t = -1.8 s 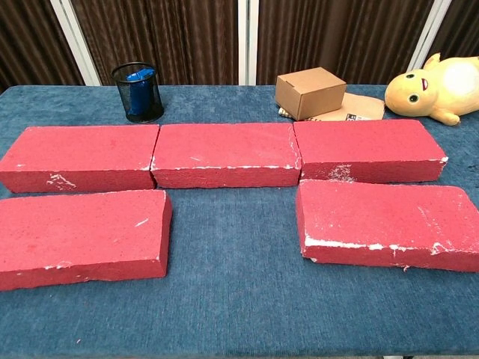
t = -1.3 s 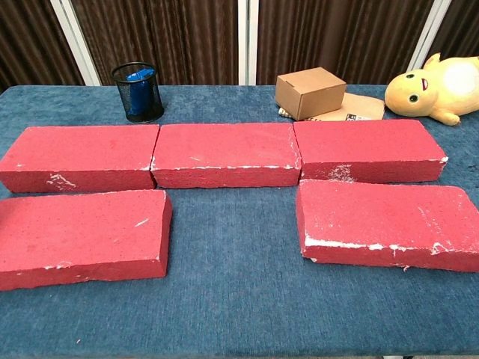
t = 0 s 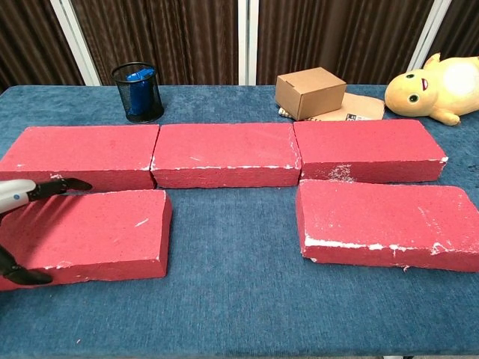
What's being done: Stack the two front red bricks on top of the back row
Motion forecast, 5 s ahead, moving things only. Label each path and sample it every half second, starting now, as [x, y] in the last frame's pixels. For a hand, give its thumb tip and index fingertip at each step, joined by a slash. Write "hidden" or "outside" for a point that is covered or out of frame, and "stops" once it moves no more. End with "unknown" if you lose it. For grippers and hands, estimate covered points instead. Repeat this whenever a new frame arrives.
red foam brick: [76, 238] [77, 238] [80, 218] [83, 130] [115, 127] [133, 127] [136, 129] [137, 132] [139, 135] stops
left robot hand: [51, 280]/[91, 187] [48, 282]/[92, 188] [45, 261]/[94, 162] [57, 165]/[92, 80] [101, 156]/[129, 85] [120, 154]/[148, 87] [123, 155]/[151, 90] [124, 156]/[153, 93] [126, 160]/[154, 97] stops

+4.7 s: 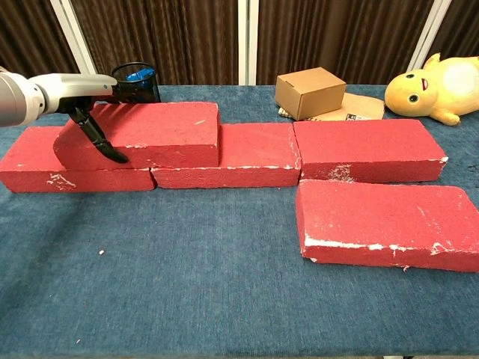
red foam brick with chipped white edge: [391, 225] [391, 225] [391, 225] [391, 225] [391, 225] [391, 225] [391, 225] [391, 225] [391, 223] [394, 173] [362, 96]
left robot hand: [127, 160]/[154, 98] [127, 160]/[156, 97] [128, 158]/[159, 93] [49, 119]/[82, 30] outside outside outside outside outside outside outside
right robot hand: outside outside outside outside [478, 213]/[448, 133] [441, 262]/[369, 171] [423, 262]/[358, 176] [407, 265]/[349, 178] [399, 261]/[347, 173] [405, 215]/[352, 121] [371, 126]/[319, 51]

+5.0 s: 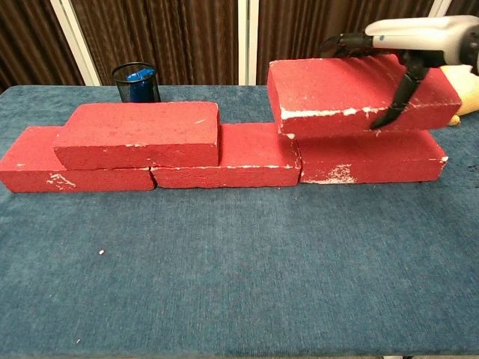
red foam brick with chipped white edge: [362, 96] [320, 112] [310, 122] [300, 126] [295, 129] [294, 130] stops
right robot hand: [371, 126]/[319, 51] [328, 138]/[281, 73] [317, 146]/[273, 81] [307, 149]/[264, 87] [302, 153]/[260, 91] [301, 153]/[260, 92] [300, 155]/[259, 93] [299, 155]/[258, 94] [298, 156]/[257, 96] [298, 156]/[256, 96] [302, 150]/[259, 88]

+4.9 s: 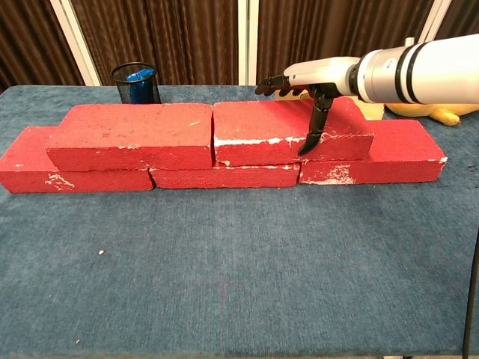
right robot hand: [299, 153]/[256, 93] [315, 135]/[270, 68] [372, 117]/[334, 50] [382, 128]/[345, 66] [375, 136]/[339, 75] [373, 138]/[335, 77] [373, 140]/[331, 80] [370, 141]/[326, 81] [381, 133]/[341, 70] outside outside

